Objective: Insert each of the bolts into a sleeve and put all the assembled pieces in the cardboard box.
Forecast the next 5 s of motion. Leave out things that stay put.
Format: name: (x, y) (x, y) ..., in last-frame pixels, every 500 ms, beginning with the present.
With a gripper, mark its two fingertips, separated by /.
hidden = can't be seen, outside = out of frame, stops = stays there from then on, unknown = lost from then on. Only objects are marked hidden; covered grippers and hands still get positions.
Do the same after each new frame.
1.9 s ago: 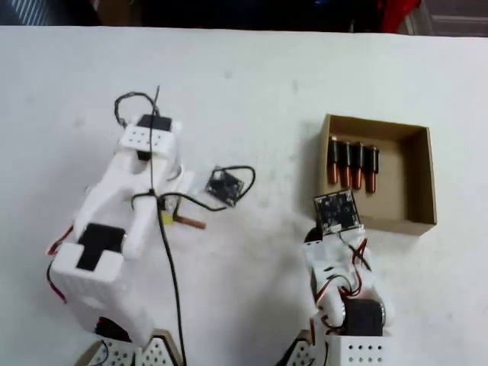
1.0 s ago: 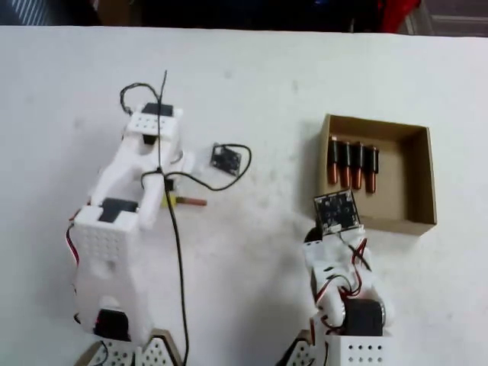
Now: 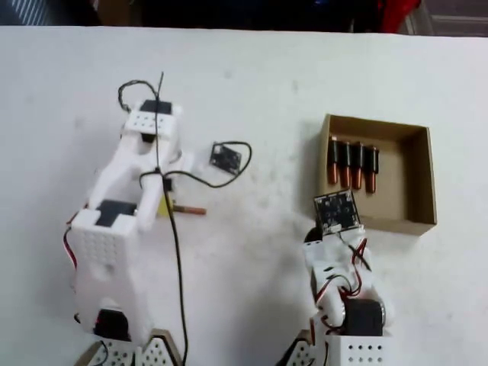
left gripper: (168, 199)/(163, 216) (163, 193)/(168, 207) (159, 187)/(174, 198) (155, 188)/(175, 194) (152, 192)/(173, 189) (158, 207)/(177, 201) (164, 213)/(177, 201) (165, 218)/(178, 205) (167, 215)/(177, 205) (168, 212)/(176, 205) (167, 209)/(174, 204)

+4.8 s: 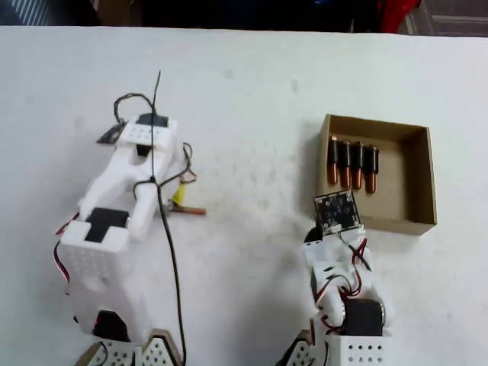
copper-colored bolt: (181, 209) (173, 208) (164, 208) (161, 207) (166, 207) (167, 204) (167, 202) (160, 194) (153, 166) (139, 147) (137, 136)
black sleeve: hidden hidden hidden hidden hidden hidden hidden (274, 222) (249, 205) (226, 195) (217, 191)
left gripper: (169, 210)/(176, 204) (164, 206)/(172, 204) (159, 202)/(168, 203) (158, 200)/(167, 202) (162, 199)/(172, 201) (162, 196)/(172, 198) (162, 193)/(173, 196) (156, 181)/(168, 185) (148, 158)/(159, 160) (133, 144)/(146, 146) (130, 134)/(146, 135)
right gripper: (316, 228)/(329, 225) (316, 228)/(329, 225) (316, 228)/(329, 225) (316, 228)/(329, 225) (316, 228)/(329, 225) (311, 226)/(324, 222) (307, 224)/(320, 220) (267, 224)/(281, 217) (240, 207)/(254, 198) (216, 197)/(232, 186) (207, 193)/(223, 181)

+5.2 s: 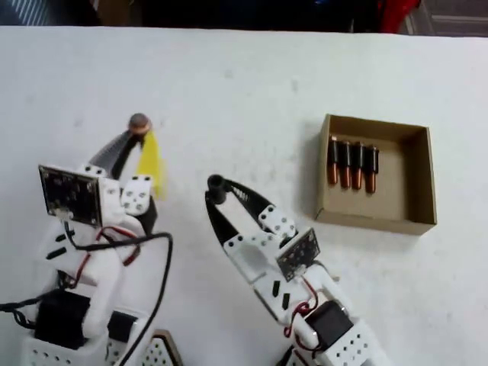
copper-colored bolt: (140, 131) (173, 134) (193, 137) (201, 142) (205, 146) (204, 151) (209, 166) (214, 174) (215, 178) (216, 185) (217, 191)
left gripper: (133, 129)/(150, 130) (165, 132)/(184, 131) (185, 135)/(205, 133) (193, 139)/(213, 139) (197, 142)/(216, 142) (196, 146)/(215, 146) (201, 161)/(219, 161) (206, 168)/(223, 170) (207, 171)/(225, 172) (208, 170)/(240, 178) (197, 164)/(246, 179)

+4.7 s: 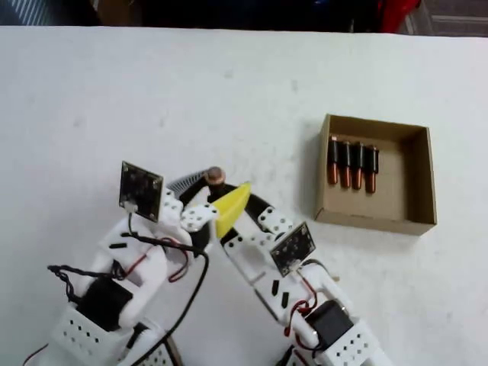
copper-colored bolt: (217, 190) (218, 192) (218, 194) (219, 195) (222, 195) (226, 199) (247, 194) (272, 182) (299, 164) (334, 148) (371, 149)
black sleeve: (218, 194) (218, 195) (218, 196) (219, 197) (222, 196) (226, 199) (247, 195) (272, 183) (299, 164) (334, 146) (371, 144)
left gripper: (208, 170)/(250, 182) (189, 161)/(243, 177) (169, 151)/(236, 172) (149, 152)/(210, 171) (127, 168)/(157, 177) (109, 186)/(114, 187) (117, 205)/(123, 206) (125, 221)/(131, 223) (128, 234)/(134, 236) (130, 242)/(136, 244) (130, 242)/(136, 244)
right gripper: (209, 197)/(226, 185) (209, 198)/(226, 185) (208, 198)/(226, 186) (209, 198)/(227, 186) (212, 197)/(229, 185) (216, 199)/(232, 188) (237, 194)/(254, 183) (261, 181)/(280, 172) (288, 164)/(306, 157) (324, 148)/(342, 144) (362, 147)/(379, 146)

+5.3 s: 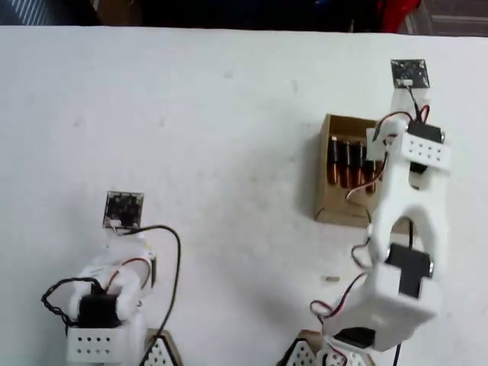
copper-colored bolt: (380, 160) (385, 167) (386, 170) hidden hidden hidden hidden hidden (386, 171) stops
right gripper: (372, 156)/(388, 156) (377, 161)/(393, 161) (376, 161)/(397, 159) (371, 151)/(393, 149) (358, 147)/(379, 143) (353, 162)/(372, 156) (349, 188)/(364, 182) (338, 196)/(350, 192) (327, 206)/(336, 203) (316, 222)/(324, 219) (309, 235)/(317, 231)

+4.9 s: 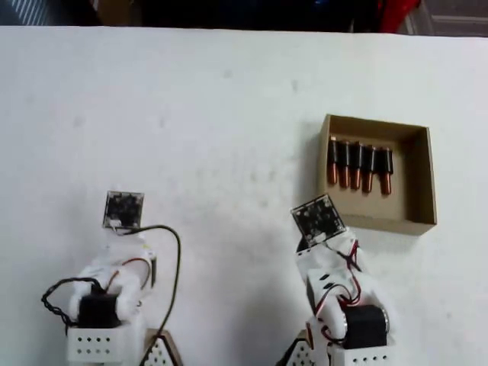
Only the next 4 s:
right gripper: (307, 235)/(315, 231) (318, 235)/(326, 233) (318, 242)/(326, 239) (322, 247)/(329, 246) stops

